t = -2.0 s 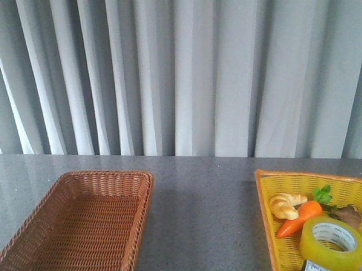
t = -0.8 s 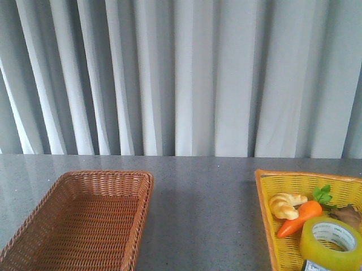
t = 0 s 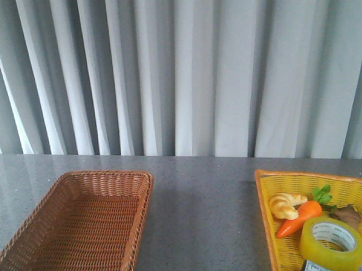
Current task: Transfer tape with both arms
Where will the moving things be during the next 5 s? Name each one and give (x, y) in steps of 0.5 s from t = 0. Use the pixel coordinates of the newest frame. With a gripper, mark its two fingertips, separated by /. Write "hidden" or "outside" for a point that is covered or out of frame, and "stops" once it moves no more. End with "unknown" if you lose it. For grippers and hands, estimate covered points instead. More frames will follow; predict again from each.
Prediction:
yellow tape roll: (331, 244) (331, 244) (331, 244) (331, 244) (331, 244) (331, 244) (331, 244) (331, 244) (330, 240) (299, 225) (229, 202)
robot's left gripper: outside outside outside outside/(10, 146) (0, 152)/(26, 150) outside/(25, 140) (2, 150)/(27, 149) (2, 151)/(28, 150) (3, 154)/(28, 153) (4, 158)/(29, 157) (5, 159)/(30, 158)
robot's right gripper: outside outside outside (351, 189)/outside (342, 194)/outside (331, 208)/outside (347, 232)/outside (342, 243)/outside (347, 247)/(359, 247) (343, 198)/(354, 198) (239, 175)/(248, 172)

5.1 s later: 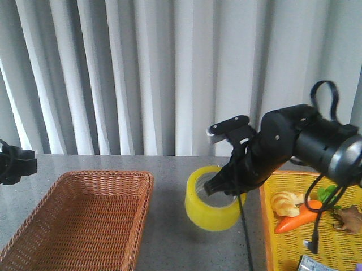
yellow tape roll: (215, 198) (209, 232) (208, 240) (208, 241) (208, 241) (208, 241) (209, 239) (210, 216) (172, 180) (117, 161) (109, 210)
robot's left gripper: (5, 160)/(30, 159) (6, 164)/(31, 163) (6, 169)/(31, 168) (49, 130)/(71, 133) (164, 168)/(182, 175) (189, 213)/(205, 220) (193, 220)/(200, 223) (194, 210)/(201, 212) (163, 134)/(171, 136) (98, 152)/(106, 153) (87, 198)/(94, 199)
robot's right gripper: (228, 187)/(236, 183) (217, 226)/(227, 222) (214, 170)/(230, 165) (323, 128)/(323, 128) (330, 139)/(330, 139) stops

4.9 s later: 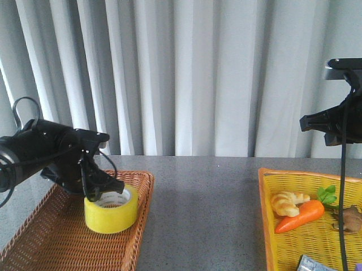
yellow tape roll: (111, 208) (98, 217) (97, 220) stops
robot's left gripper: (92, 193)/(100, 195) (79, 202)/(87, 203) (77, 209)/(86, 210) (80, 176)/(100, 180) (77, 94)/(86, 95) (69, 81)/(69, 81) (69, 81)/(69, 81) (43, 70)/(43, 70) outside outside outside

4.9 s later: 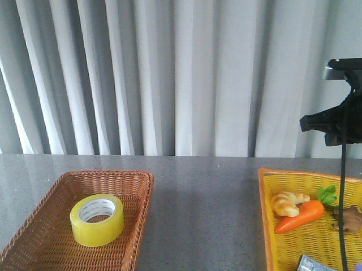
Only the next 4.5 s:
robot's right gripper: (330, 140)/(330, 140) (330, 140)/(330, 140) (330, 140)/(330, 140) (330, 140)/(330, 140) outside outside outside outside stops

